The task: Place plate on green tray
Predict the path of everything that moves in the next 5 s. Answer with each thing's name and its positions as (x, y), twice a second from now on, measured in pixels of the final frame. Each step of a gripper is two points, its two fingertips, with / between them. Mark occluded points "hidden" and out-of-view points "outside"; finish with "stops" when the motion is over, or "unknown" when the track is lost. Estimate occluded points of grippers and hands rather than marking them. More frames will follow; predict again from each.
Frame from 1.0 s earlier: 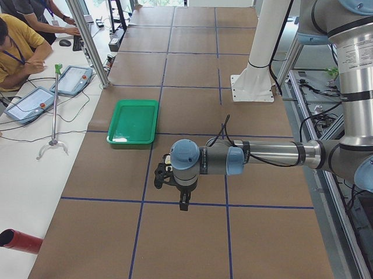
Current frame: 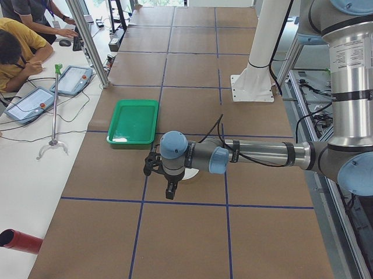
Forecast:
white plate with yellow utensil: (184, 164) (184, 164) (184, 164) (184, 164) (184, 164) (183, 152) (182, 138) (158, 117) (139, 116) (134, 120) (134, 121)
black robot gripper: (169, 199)/(171, 194) (171, 196)/(174, 191) (174, 193)/(176, 188) (175, 189)/(177, 186) (176, 186)/(178, 183) (175, 176)/(176, 172) (173, 163)/(174, 160) (145, 137)/(146, 134) (128, 132)/(130, 129) (126, 133)/(127, 130) (131, 134)/(131, 130)

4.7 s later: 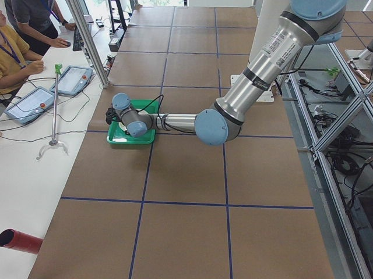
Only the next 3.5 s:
black robot gripper: (126, 134)/(128, 130) (134, 135)/(133, 130) (147, 153)/(146, 148) (164, 182)/(165, 177) (172, 191)/(173, 185) (179, 199)/(180, 193) (183, 203)/(184, 198) (183, 203)/(184, 198)

